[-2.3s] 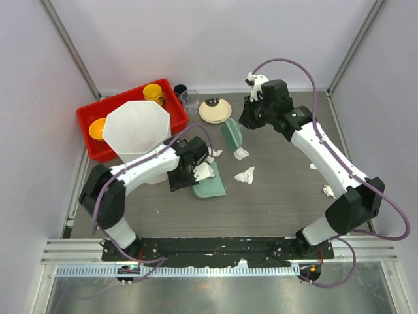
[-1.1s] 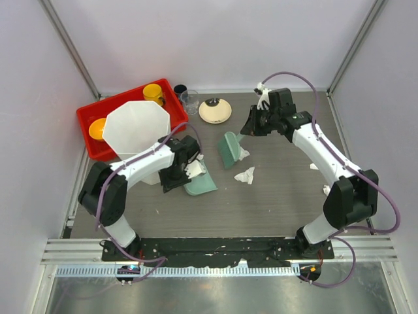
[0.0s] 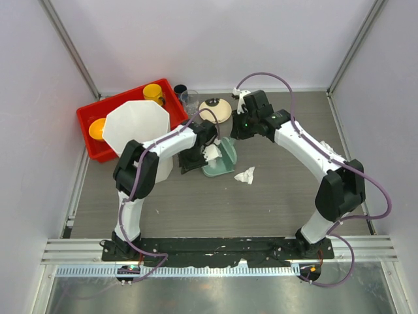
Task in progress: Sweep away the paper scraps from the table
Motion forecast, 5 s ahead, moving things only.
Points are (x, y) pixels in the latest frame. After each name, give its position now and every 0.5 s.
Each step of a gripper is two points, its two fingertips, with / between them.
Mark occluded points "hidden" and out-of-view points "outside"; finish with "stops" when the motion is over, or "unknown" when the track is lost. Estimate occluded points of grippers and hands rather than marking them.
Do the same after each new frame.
green dustpan: (213, 163) (210, 171) (211, 182) (220, 177) (231, 165) (236, 139) (229, 108) (176, 69) (114, 96) (107, 103) (105, 108)
green hand brush: (229, 149) (255, 142) (265, 157) (240, 158) (244, 133) (265, 112) (296, 102) (275, 118) (270, 121) stops
crumpled paper scrap: (219, 159) (217, 166) (218, 179) (220, 176) (228, 167) (232, 143) (226, 111) (173, 74) (118, 105) (114, 109) (126, 129)
triangular paper scrap: (245, 176) (245, 176) (240, 177) (226, 180) (231, 171) (235, 148) (228, 119) (179, 80) (120, 111) (118, 114) (142, 134)
robot's left gripper: (182, 168)/(184, 173) (182, 173)/(183, 178) (180, 189)/(181, 194) (187, 184)/(189, 189) (199, 177)/(200, 182) (204, 156)/(207, 161) (193, 133)/(197, 139) (148, 108)/(154, 113) (79, 133)/(86, 138) (57, 117)/(61, 125) (53, 105)/(53, 113)
robot's right gripper: (233, 136)/(234, 135) (255, 125)/(257, 124) (270, 149)/(272, 148) (243, 150)/(245, 150) (253, 126)/(255, 125) (280, 94)/(283, 94) (308, 95)/(311, 95) (280, 110)/(282, 110) (276, 113)/(278, 113) stops

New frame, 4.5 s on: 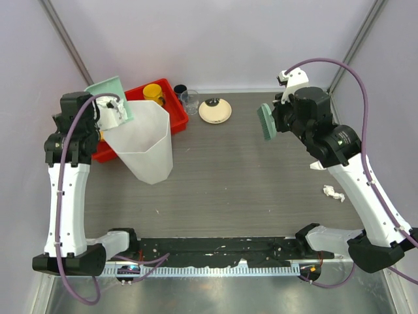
green dustpan: (107, 103) (105, 108) (113, 78) (163, 55) (243, 113) (234, 165) (226, 164) (221, 170) (207, 180) (205, 181) (209, 178)
green hand brush: (268, 120) (268, 120) (271, 120) (276, 119) hidden hidden (280, 150) (246, 145) (256, 144) (257, 156) (273, 157)
crumpled paper scrap: (114, 109) (126, 129) hidden hidden hidden hidden hidden hidden hidden hidden hidden
triangular paper scrap: (118, 114) (142, 134) hidden hidden hidden hidden hidden hidden hidden hidden hidden
long paper scrap: (327, 164) (327, 164) (327, 164) (327, 164) (327, 164) (327, 164) (290, 161) (253, 165) (247, 167) (243, 169) (242, 169)
crumpled paper scrap: hidden hidden hidden hidden hidden hidden (277, 148) (233, 151) (251, 149) (250, 157) (253, 160)
robot's left gripper: (58, 117)/(62, 125) (53, 106)/(53, 114) (51, 77)/(51, 86) (115, 55)/(120, 63) (212, 139)/(214, 146) (200, 177)/(201, 183) (194, 174)/(195, 180) (189, 178)/(190, 184) (174, 184)/(175, 190) (171, 185)/(172, 190) (175, 182)/(176, 187)
robot's right gripper: (275, 113)/(277, 112) (274, 113)/(277, 112) (275, 113)/(277, 112) (294, 110)/(296, 109) (342, 119)/(345, 120) (332, 129)/(335, 129) (280, 137)/(282, 136) (247, 133)/(249, 132) (257, 128)/(259, 128) (259, 141)/(261, 140) (278, 138)/(280, 137)

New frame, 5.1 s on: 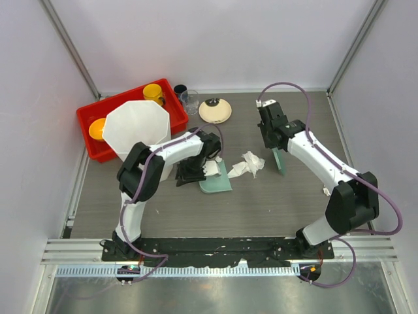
green dustpan: (210, 177) (220, 169) (229, 156) (234, 146) (233, 122) (216, 87) (160, 70) (111, 84) (100, 100) (98, 90) (101, 82)
green hand brush: (278, 157) (247, 156) (249, 141) (259, 125) (278, 118) (291, 120) (284, 131) (282, 135) (280, 136) (278, 136) (284, 133)
long paper scrap: (242, 169) (229, 171) (231, 161) (236, 151) (236, 128) (221, 92) (171, 74) (130, 89) (123, 115) (150, 139) (154, 144)
crumpled paper scrap: (253, 161) (238, 163) (238, 150) (242, 138) (239, 113) (218, 76) (161, 60) (120, 79) (121, 108) (126, 102) hidden
robot's left gripper: (177, 181)/(178, 186) (188, 174)/(189, 179) (195, 170)/(197, 175) (201, 164)/(203, 169) (203, 146)/(206, 151) (188, 118)/(192, 123) (132, 97)/(139, 101) (71, 134)/(78, 140) (50, 123)/(54, 131) (46, 109)/(50, 116) (49, 102)/(52, 109)
robot's right gripper: (271, 143)/(273, 142) (244, 145)/(246, 145) (254, 133)/(256, 132) (262, 117)/(265, 117) (299, 100)/(302, 100) (290, 116)/(293, 116) (285, 126)/(288, 125) (283, 127)/(285, 126) (282, 128)/(285, 128) (281, 128)/(283, 127) (283, 126)/(286, 125)

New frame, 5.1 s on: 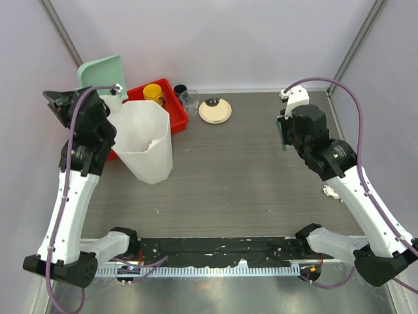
green dustpan: (101, 80) (165, 88) (218, 100) (218, 124) (218, 139) (225, 163) (216, 179) (212, 184) (216, 177) (228, 150) (241, 115)
green hand brush: (285, 133) (321, 153) (345, 173) (307, 183) (273, 167) (260, 151) (268, 156) (257, 161) (236, 164) hidden hidden
small twisted paper scrap: (333, 193) hidden hidden (308, 188) (269, 178) (245, 171) (242, 172) (236, 173) (223, 179) (227, 158) (234, 130)
robot's left gripper: (48, 93)/(52, 101) (97, 54)/(102, 61) (181, 124)/(184, 130) (184, 140)/(186, 146) (177, 149)/(179, 155) (188, 170)/(189, 177) (179, 189)/(180, 195) (177, 191)/(178, 196) (182, 184)/(183, 189) (195, 175)/(197, 180) (205, 138)/(208, 143)
robot's right gripper: (287, 126)/(289, 125) (322, 134)/(325, 134) (337, 170)/(339, 170) (295, 163)/(297, 162) (251, 148)/(253, 147) (260, 134)/(263, 134) (271, 142)/(274, 141) (256, 147)/(258, 146) (236, 153)/(238, 152) (269, 126)/(271, 126) (296, 123)/(299, 122)

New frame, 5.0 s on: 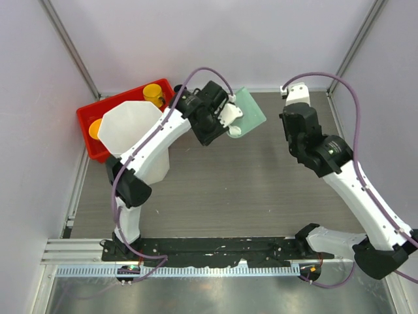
green dustpan: (242, 114) (187, 82) (137, 105) (110, 105) (104, 96) (97, 56) (180, 66) (240, 122) (236, 164) (230, 168) (229, 168)
small twisted paper scrap: (234, 130) (189, 103) (146, 120) (127, 119) hidden hidden hidden hidden hidden hidden hidden
robot's left gripper: (205, 138)/(208, 144) (148, 105)/(154, 111) (80, 135)/(87, 141) (54, 110)/(58, 117) (52, 108)/(55, 116) (44, 91)/(48, 98) (112, 53)/(117, 61) (209, 139)/(211, 146) (200, 177)/(202, 182) (197, 172)/(200, 182) (199, 157)/(203, 170)
robot's right gripper: (297, 122)/(299, 122) (291, 129)/(294, 128) (288, 130)/(290, 129) (287, 132)/(289, 131) (289, 131)/(292, 130) (288, 131)/(291, 130) (289, 130)/(292, 130) (306, 127)/(309, 126) (293, 130)/(296, 129) (281, 133)/(283, 132) (273, 138)/(275, 137)

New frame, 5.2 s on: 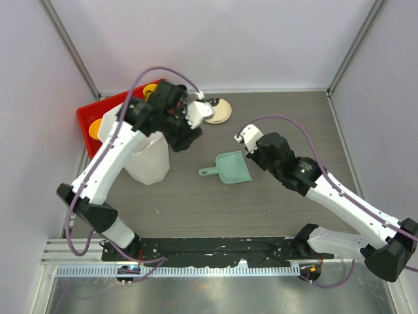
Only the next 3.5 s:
white octagonal bin: (135, 141) (135, 141) (135, 141) (135, 141) (135, 141) (135, 141) (139, 141) (144, 140)
robot's left gripper: (182, 135)/(189, 148) (128, 122)/(143, 133) (81, 124)/(112, 127) (45, 152)/(73, 139) (72, 179)/(94, 167) (93, 168)/(114, 163) (96, 156)/(117, 152) (105, 154)/(126, 150)
robot's right gripper: (258, 151)/(260, 150) (231, 168)/(232, 166) (217, 189)/(225, 168) (215, 170)/(229, 149) (272, 127)/(294, 129) (287, 134)/(308, 139) (294, 145)/(314, 152) (303, 147)/(321, 157)

